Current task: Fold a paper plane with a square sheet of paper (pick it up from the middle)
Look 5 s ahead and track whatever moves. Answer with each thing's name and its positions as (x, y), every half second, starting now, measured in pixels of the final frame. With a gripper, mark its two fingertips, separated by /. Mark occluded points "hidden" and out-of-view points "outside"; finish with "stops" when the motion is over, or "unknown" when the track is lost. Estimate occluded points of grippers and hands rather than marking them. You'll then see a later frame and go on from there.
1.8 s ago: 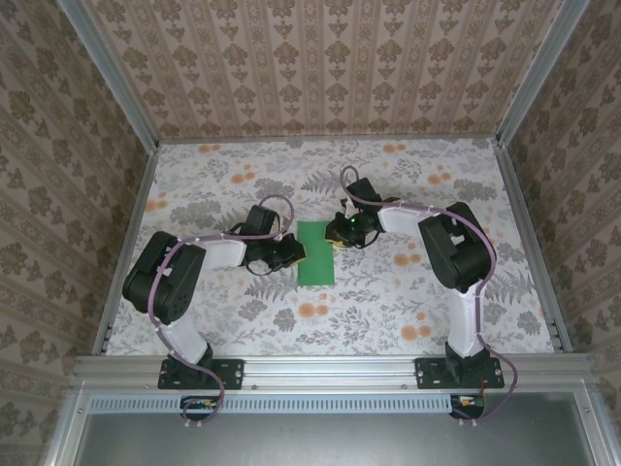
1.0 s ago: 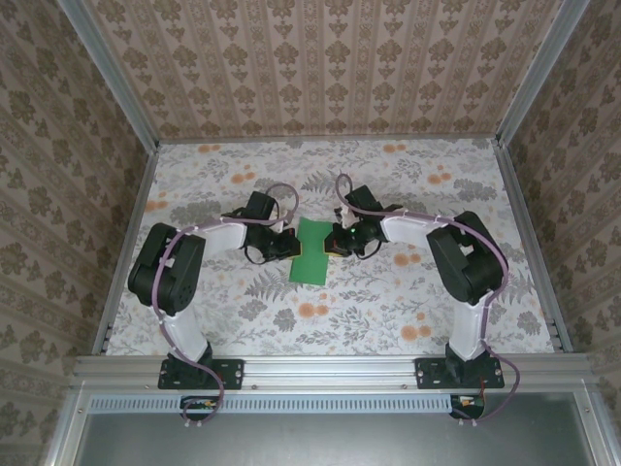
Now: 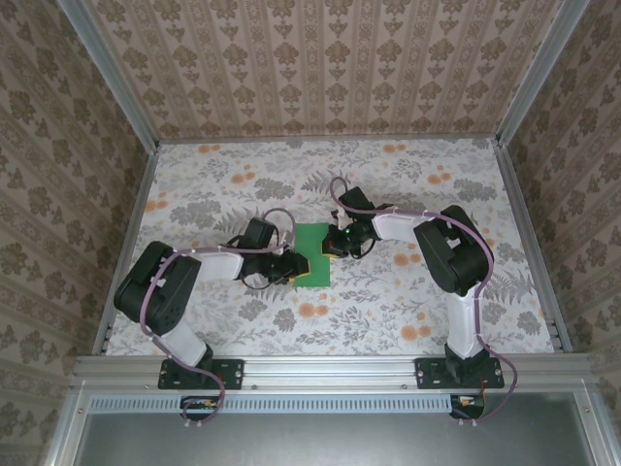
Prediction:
robot's left gripper: (304, 275)/(309, 271) (308, 266)/(313, 262) (311, 260)/(316, 256) (300, 278)/(302, 277) (297, 275)/(297, 275) (299, 270)/(305, 266) (307, 260)/(315, 253) (307, 261)/(318, 252) (308, 260)/(316, 253) (308, 259)/(316, 253) (314, 253)/(320, 248)

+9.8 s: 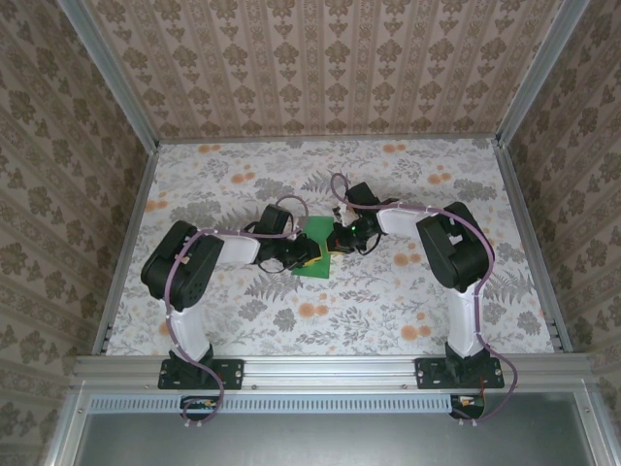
robot's left gripper: (318, 259)/(321, 257) (318, 259)/(320, 258) (318, 259)/(320, 258) (315, 247)/(317, 246) (311, 255)/(314, 254) (293, 244)/(295, 243) (311, 242)/(312, 241) (312, 251)/(312, 251) stops
robot's right gripper: (328, 251)/(328, 251) (330, 242)/(333, 242) (328, 251)/(329, 251) (330, 251)/(330, 251) (330, 251)/(331, 251) (331, 251)/(331, 251) (331, 251)/(331, 251) (331, 250)/(331, 250) (332, 250)/(333, 250) (323, 265)/(323, 265) (323, 264)/(323, 264)

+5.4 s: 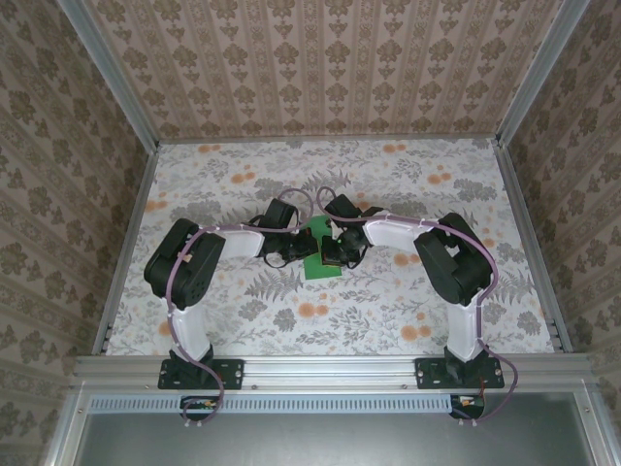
robot's left gripper: (316, 252)/(316, 252) (315, 252)/(315, 252) (315, 253)/(316, 253) (315, 252)/(315, 252) (314, 253)/(314, 253) (303, 245)/(310, 242) (271, 243)/(293, 228) (272, 241)/(294, 226) (286, 243)/(301, 232) (301, 247)/(309, 241) (305, 248)/(311, 243)
robot's right gripper: (326, 264)/(326, 264) (331, 267)/(331, 267) (347, 275)/(347, 275) (325, 261)/(326, 261) (336, 274)/(337, 274) (335, 255)/(342, 257) (323, 237)/(334, 241) (320, 245)/(328, 247) (325, 247)/(325, 247) (329, 244)/(329, 244) (330, 243)/(330, 243)

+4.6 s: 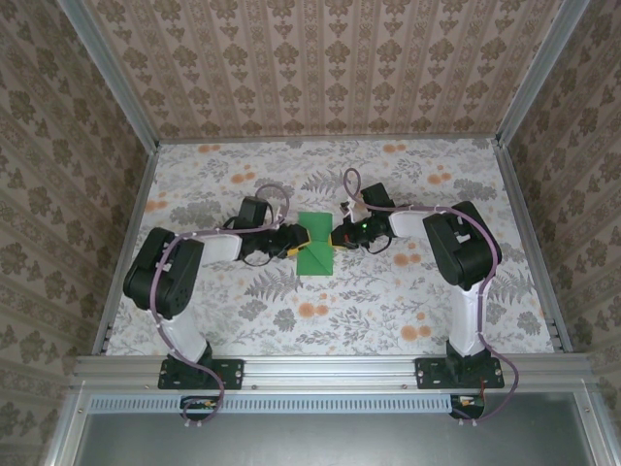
green paper sheet: (315, 244) (316, 242) (316, 240) (291, 231) (266, 223) (266, 224) (283, 233) (303, 236) stops
robot's left gripper: (302, 247)/(310, 241) (307, 246)/(312, 242) (310, 243)/(311, 242) (299, 225)/(299, 225) (268, 214)/(268, 214) (283, 236)/(283, 236) (303, 244)/(305, 245) (322, 230)/(342, 235) (260, 213)/(288, 204) (211, 234)/(237, 217) (210, 237)/(237, 219)
robot's right gripper: (329, 244)/(329, 244) (330, 243)/(331, 243) (333, 227)/(343, 232) (358, 204)/(378, 212) (366, 208)/(390, 218) (373, 213)/(398, 223) (381, 213)/(406, 225) (381, 215)/(406, 227) (351, 214)/(367, 219) (279, 237)/(291, 237) (281, 255)/(293, 254)

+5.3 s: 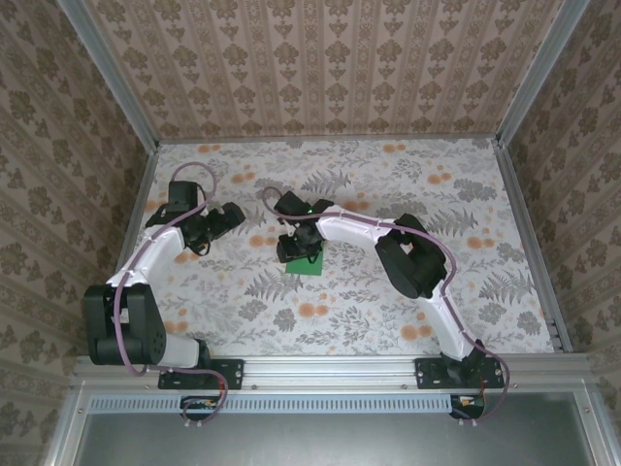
green paper sheet: (307, 243) (327, 247) (327, 246) (327, 246) (327, 246) (327, 249) (327, 248) (327, 247) (326, 244) stops
robot's left gripper: (212, 237)/(238, 219) (238, 235)/(263, 222) (302, 231)/(311, 228) (312, 236)/(318, 234) (312, 241)/(317, 239) (312, 244)/(317, 243) (312, 245)/(317, 243) (313, 243)/(318, 241) (314, 242)/(318, 241) (314, 243)/(318, 242) (310, 231)/(314, 230)
robot's right gripper: (286, 259)/(297, 257) (307, 262)/(325, 258) (340, 242)/(361, 248) (342, 255)/(358, 262) (341, 264)/(353, 270) (341, 267)/(350, 272) (342, 265)/(348, 269) (347, 268)/(347, 268) (339, 263)/(339, 263) (322, 254)/(322, 254) (321, 253)/(322, 253)

